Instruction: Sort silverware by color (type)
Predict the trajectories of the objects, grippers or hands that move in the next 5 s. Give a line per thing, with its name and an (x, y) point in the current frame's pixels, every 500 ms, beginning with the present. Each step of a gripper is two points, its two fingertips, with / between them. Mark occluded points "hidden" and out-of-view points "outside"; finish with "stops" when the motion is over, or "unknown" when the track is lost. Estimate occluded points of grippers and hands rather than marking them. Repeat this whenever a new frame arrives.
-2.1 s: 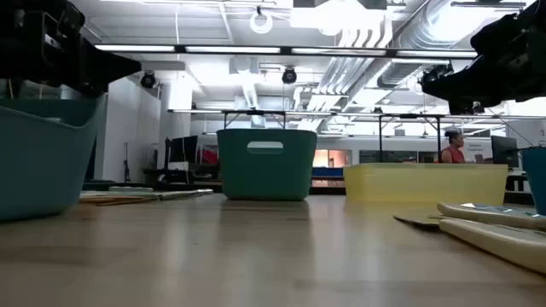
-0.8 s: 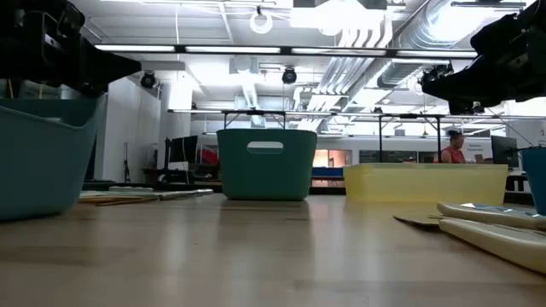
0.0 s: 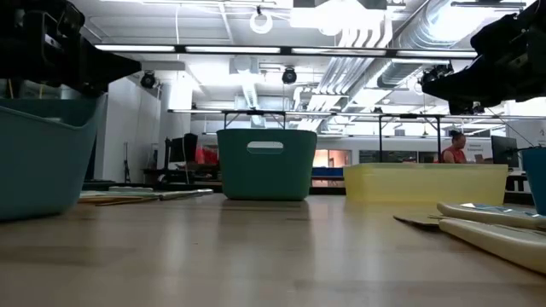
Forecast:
robot's right gripper: (424, 90)/(424, 90) (424, 90)/(424, 90) (424, 90)/(424, 90) (424, 90)/(424, 90) (424, 90)/(424, 90) (424, 90)/(424, 90) (423, 90)/(423, 90) outside (369, 18)/(369, 18) (345, 81)/(345, 81) (415, 117)/(417, 122)

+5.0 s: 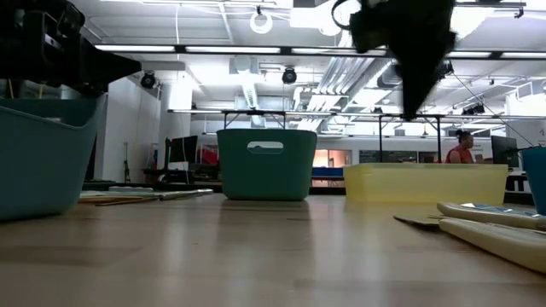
cream-handled knife: (522, 221) (522, 221) (522, 221) (522, 221) (523, 221) (525, 221) (530, 222) (532, 222) (536, 223) (526, 221) (521, 220)
silver metal utensil: (514, 212) (514, 212) (514, 212) (514, 212) (514, 212) (515, 212) (519, 212) (524, 214) (531, 215) (524, 213) (521, 213)
robot's right gripper: (415, 117)/(417, 122) (452, 139)/(472, 147) (439, 189)/(458, 187) (456, 212)/(475, 207) (447, 209)/(468, 204) (454, 208)/(469, 205) (465, 206)/(477, 201) (477, 208)/(496, 199) (467, 219)/(497, 212) (443, 216)/(469, 212) (433, 207)/(456, 203)

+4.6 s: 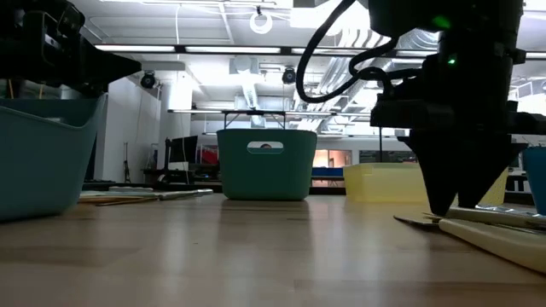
cream-handled knife: (524, 221) (520, 220) (514, 218) (508, 216) (504, 215) stops
robot's right gripper: (436, 214)/(461, 211) (436, 209)/(459, 206) (434, 214)/(452, 212) (436, 214)/(452, 212) (434, 208)/(434, 207) (414, 197)/(415, 197) (390, 179)/(409, 179) (400, 204)/(420, 202) (398, 212)/(415, 210) (397, 214)/(413, 212) (397, 211)/(406, 210)

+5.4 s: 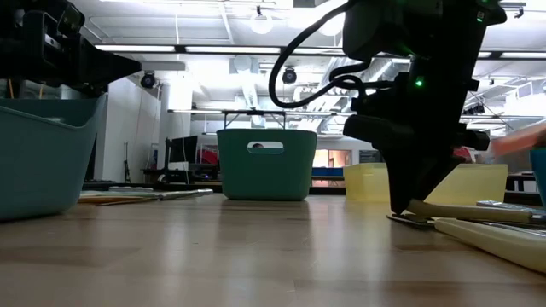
cream-handled knife: (500, 214) (491, 189) (428, 108) (307, 77) (346, 90) (334, 76) (325, 72) (318, 68) (312, 67) (296, 58) (270, 69)
robot's left gripper: (141, 68)/(141, 68) (141, 68)/(141, 68) (141, 67)/(141, 67) (141, 68)/(141, 68) (141, 67)/(141, 67) (141, 52)/(141, 52) (146, 0)/(146, 0) outside outside outside outside
robot's right gripper: (397, 211)/(405, 210) (388, 183)/(396, 183) (298, 71)/(303, 79) (264, 24)/(268, 29) (305, 46)/(308, 50) (309, 9)/(310, 16) (307, 9)/(308, 16) (302, 7)/(304, 14) (299, 2)/(301, 9) outside (257, 25)/(261, 29)

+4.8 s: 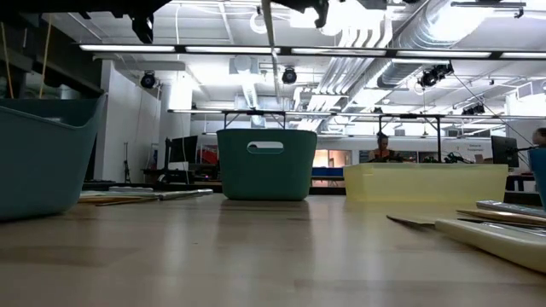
cream-handled knife: (272, 45) (268, 105) (265, 142) hidden hidden hidden hidden hidden hidden hidden hidden
robot's left gripper: outside outside outside outside outside (179, 1)/(179, 1) (181, 9)/(181, 9) (181, 12)/(181, 12) (188, 21)/(188, 21) (192, 30)/(192, 30) (189, 55)/(189, 55)
robot's right gripper: outside (250, 84)/(255, 86) (251, 128)/(256, 130) (256, 154)/(262, 156) (253, 154)/(262, 157) (285, 113)/(294, 112) (295, 36)/(302, 47) outside/(302, 13) (298, 5)/(302, 17) (305, 46)/(309, 49) (305, 48)/(308, 53)

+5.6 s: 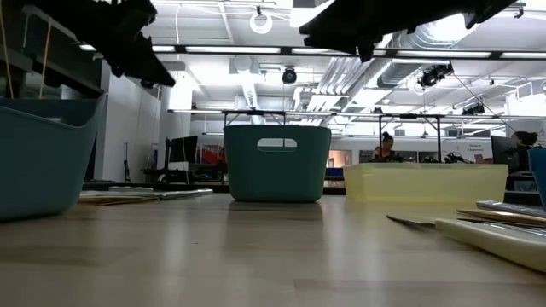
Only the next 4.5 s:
robot's left gripper: (172, 84)/(173, 84) (141, 134)/(150, 131) (108, 168)/(119, 169) (98, 186)/(107, 191) (104, 178)/(114, 183) (86, 186)/(97, 192) (86, 194)/(96, 199) (87, 196)/(95, 200) (93, 198)/(96, 199) (100, 192)/(103, 193)
robot's right gripper: (300, 34)/(305, 44) (320, 104)/(325, 107) (325, 114)/(331, 117) stops

